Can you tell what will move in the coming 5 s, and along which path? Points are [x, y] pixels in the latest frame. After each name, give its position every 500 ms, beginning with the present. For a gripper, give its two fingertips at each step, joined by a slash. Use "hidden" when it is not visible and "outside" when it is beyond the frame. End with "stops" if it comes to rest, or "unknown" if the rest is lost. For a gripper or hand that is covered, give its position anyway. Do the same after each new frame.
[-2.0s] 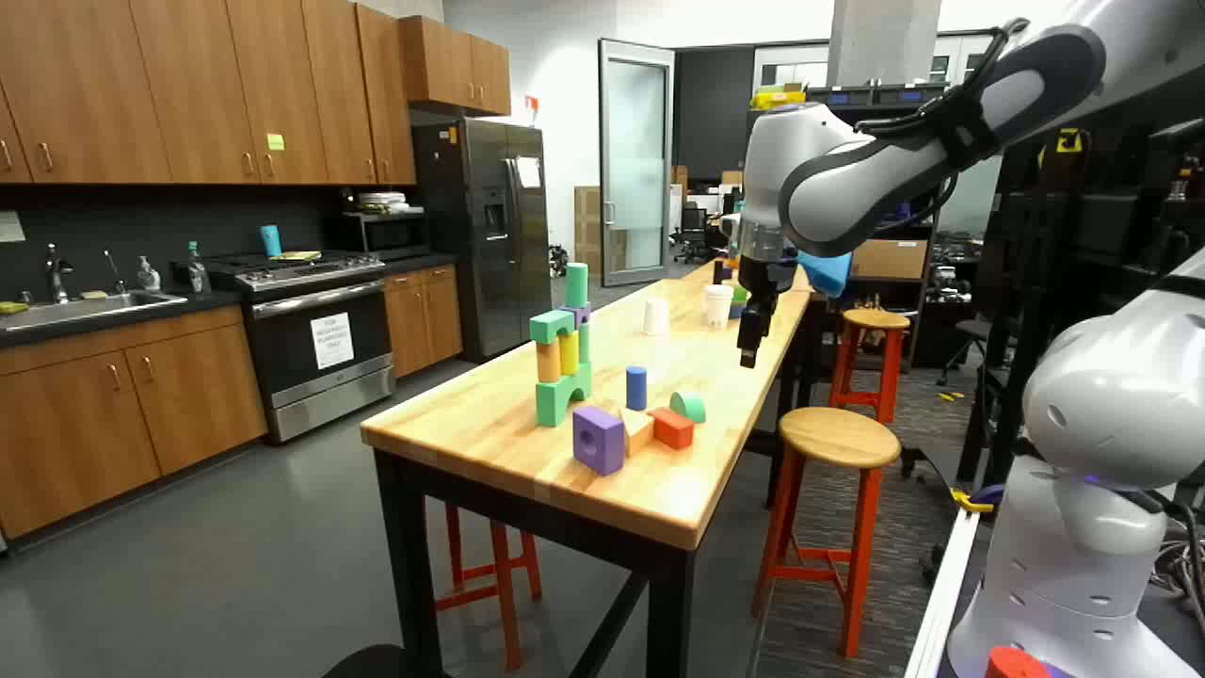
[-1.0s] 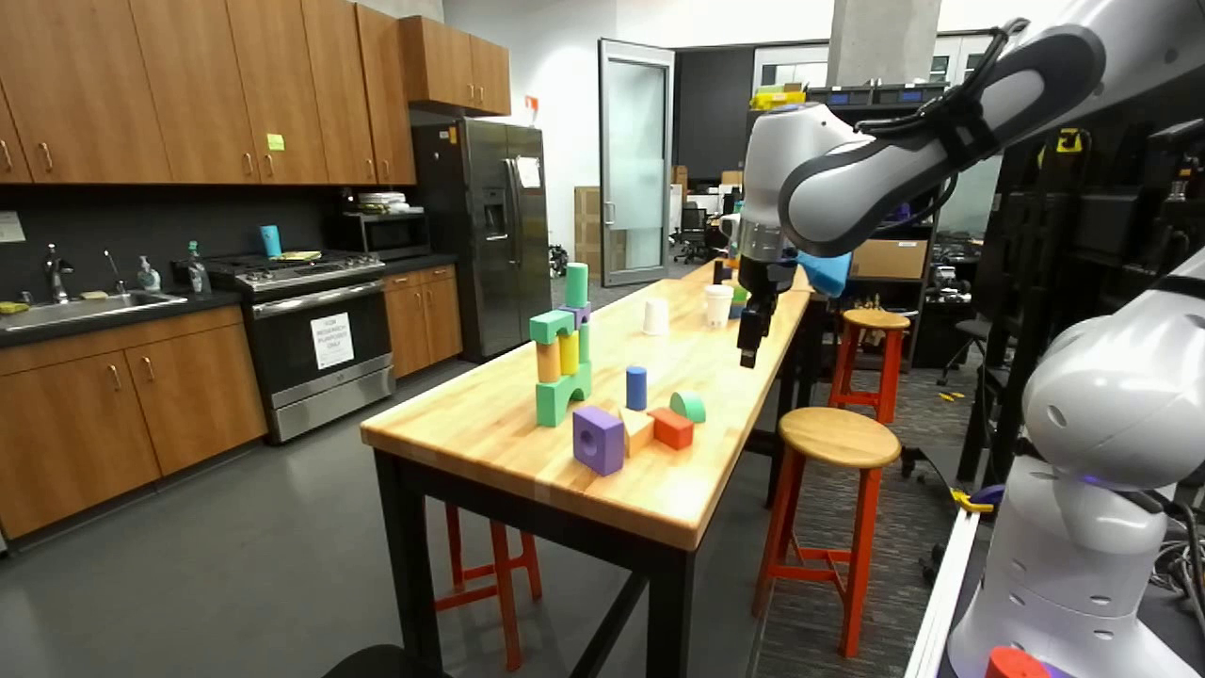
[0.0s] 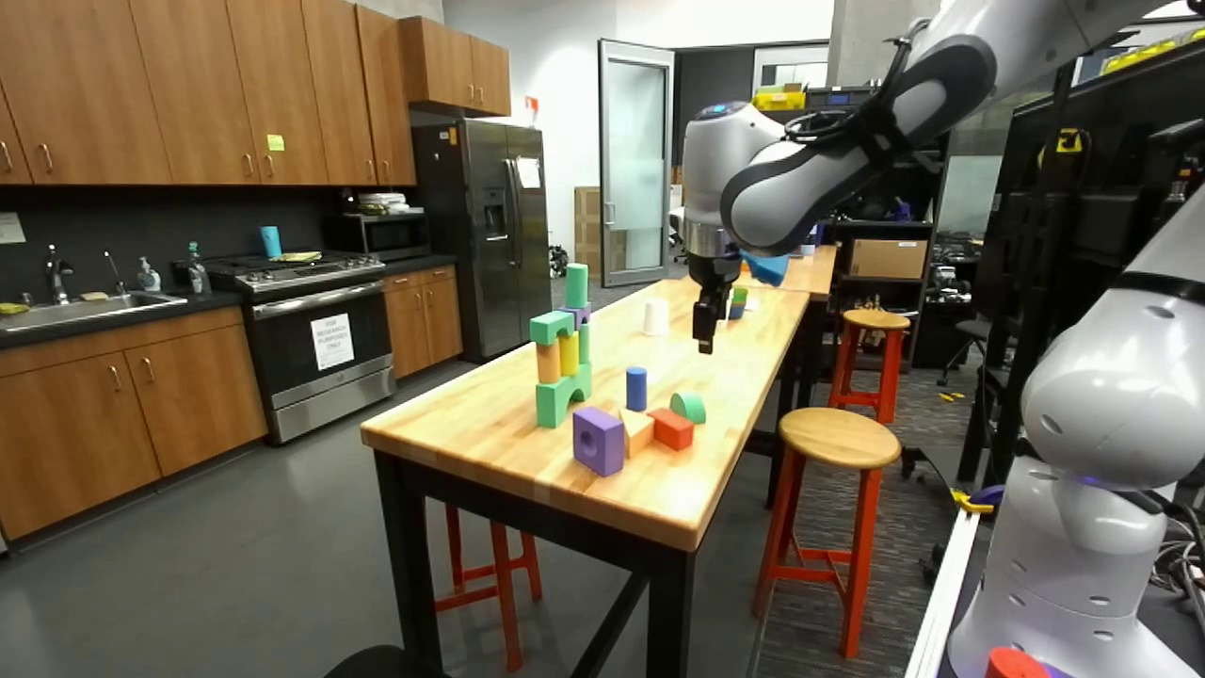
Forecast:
gripper: [718, 321]/[705, 353] [689, 337]/[670, 359] [667, 331]/[645, 353] [667, 343]/[647, 366] [664, 343]/[647, 370] [650, 346]/[630, 373] [649, 346]/[628, 373] [650, 365]/[627, 389] stops

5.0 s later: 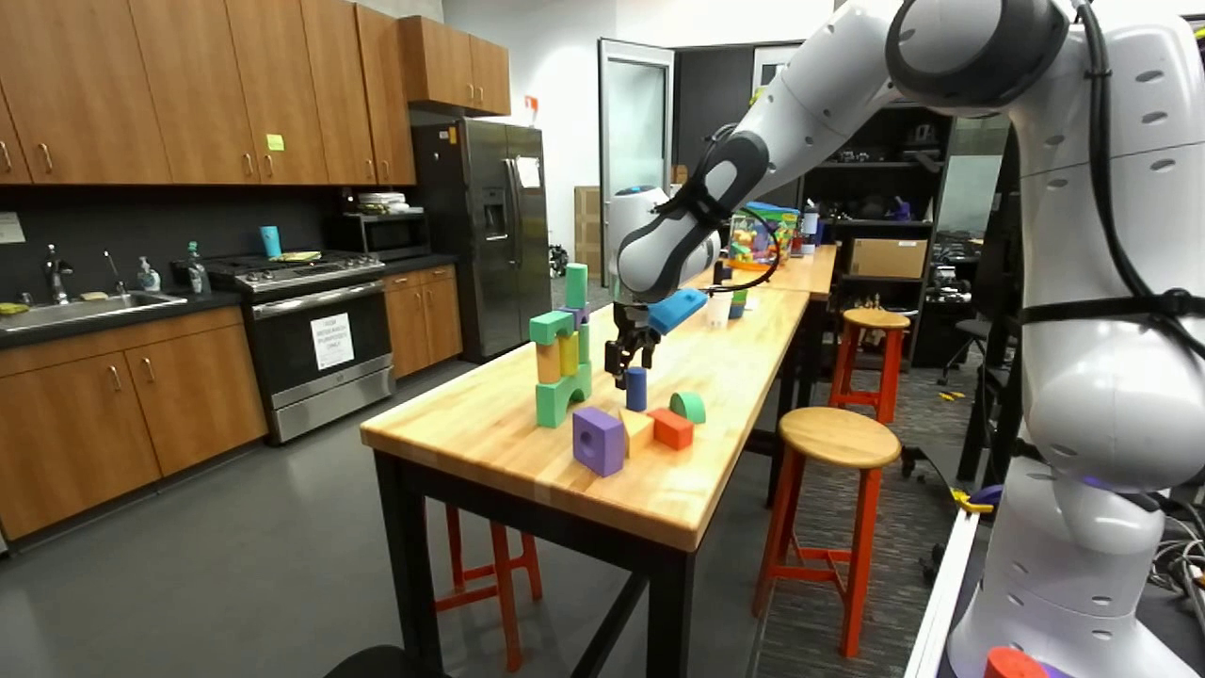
blue cylinder block: [636, 388] [640, 386] [640, 381] [640, 375] [648, 336] [653, 310] [652, 312] [650, 315] [642, 321] [626, 327] [625, 329]
gripper: [645, 369]/[621, 389] [638, 377]/[628, 386] [639, 377]/[628, 386] [637, 368]/[627, 376] [641, 326]/[633, 334] [644, 296]/[640, 305] [623, 296]/[624, 306] [628, 299]/[628, 308] [636, 316]/[637, 325] [613, 319]/[621, 328] [611, 321]/[621, 330]

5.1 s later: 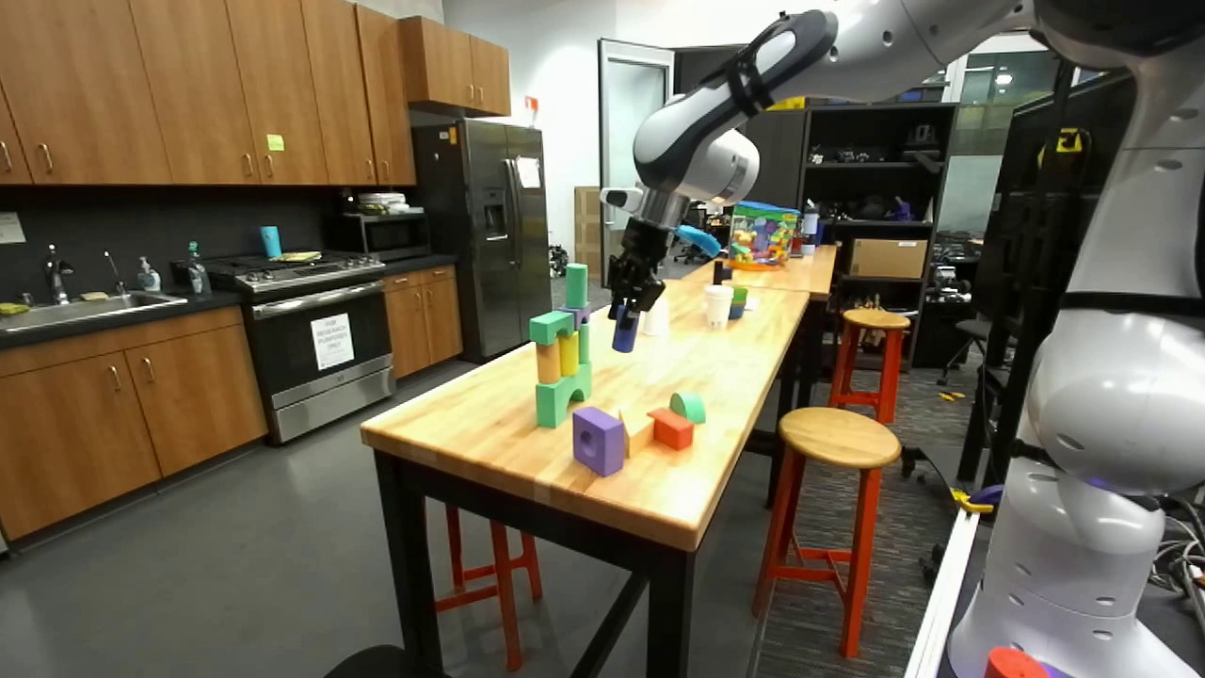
blue cylinder block: [625, 330] [620, 331] [583, 310] [592, 290] [586, 285] [578, 291] [569, 299] [558, 296] [548, 271] [542, 262] [542, 262]
gripper: [612, 322]/[623, 331] [608, 325]/[620, 335] [570, 305]/[581, 315] [578, 284]/[593, 293] [570, 278]/[586, 286] [572, 279]/[587, 287] [554, 293]/[570, 301] [544, 299]/[562, 305] [526, 250]/[544, 258] stops

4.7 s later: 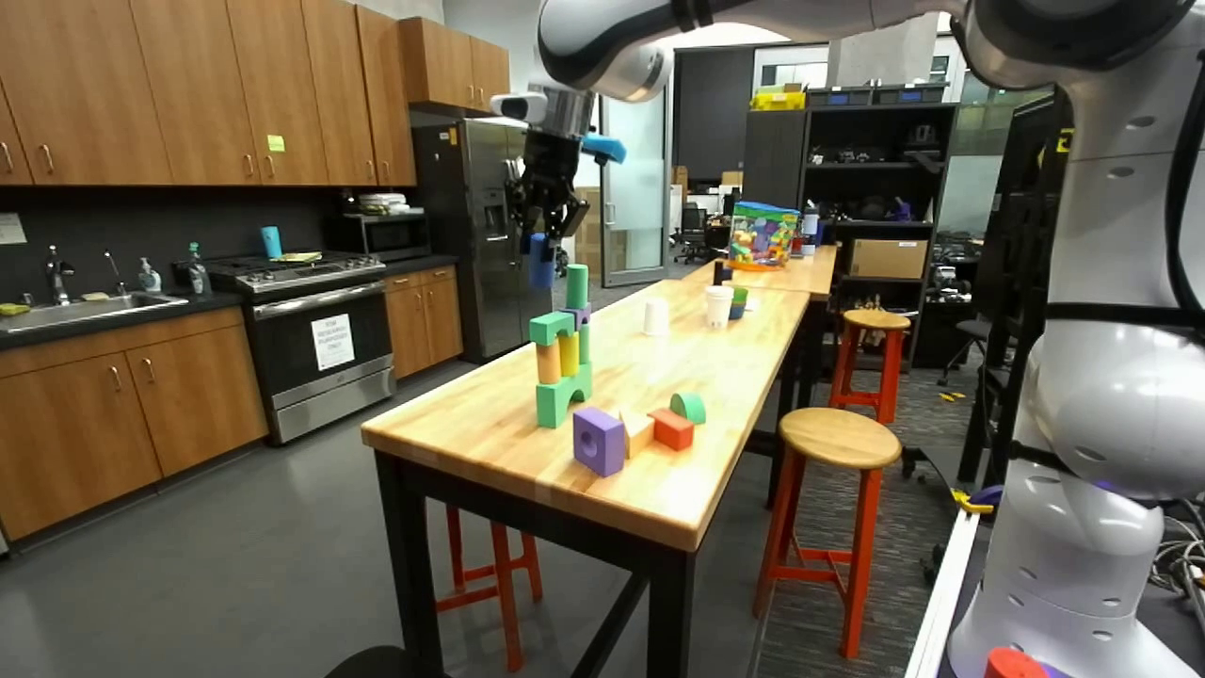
blue cylinder block: [542, 262] [542, 262] [544, 260] [546, 267] [544, 271] [551, 272] [559, 272] stops
gripper: [526, 255]/[545, 262] [526, 257]/[545, 265] [529, 255]/[547, 262] [531, 261]/[549, 268] [529, 267]/[548, 274] [530, 271]/[549, 277] [552, 271]/[572, 277] [571, 270]/[593, 273] [562, 258]/[585, 260] [560, 255]/[583, 258] [548, 259]/[571, 263]

